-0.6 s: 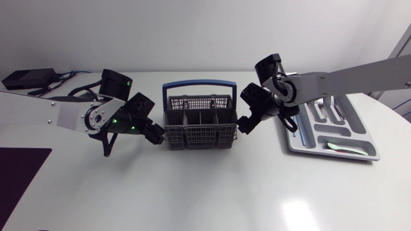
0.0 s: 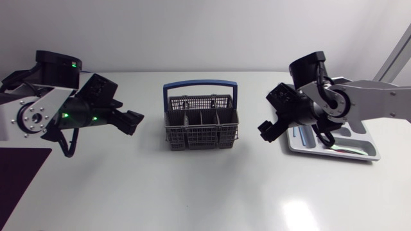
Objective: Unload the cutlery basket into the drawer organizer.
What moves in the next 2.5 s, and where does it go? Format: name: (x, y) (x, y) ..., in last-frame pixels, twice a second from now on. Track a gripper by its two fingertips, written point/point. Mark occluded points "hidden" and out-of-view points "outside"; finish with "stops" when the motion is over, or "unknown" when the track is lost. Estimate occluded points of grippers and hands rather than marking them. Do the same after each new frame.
robot's left gripper: (123, 104)/(146, 117) (91, 94)/(120, 109) (73, 105)/(106, 120) (64, 123)/(99, 135) (57, 139)/(92, 144) unknown
robot's right gripper: (261, 130)/(281, 114) (297, 121)/(326, 105) (334, 126)/(374, 113) (331, 136)/(372, 129) (324, 142)/(361, 141) unknown

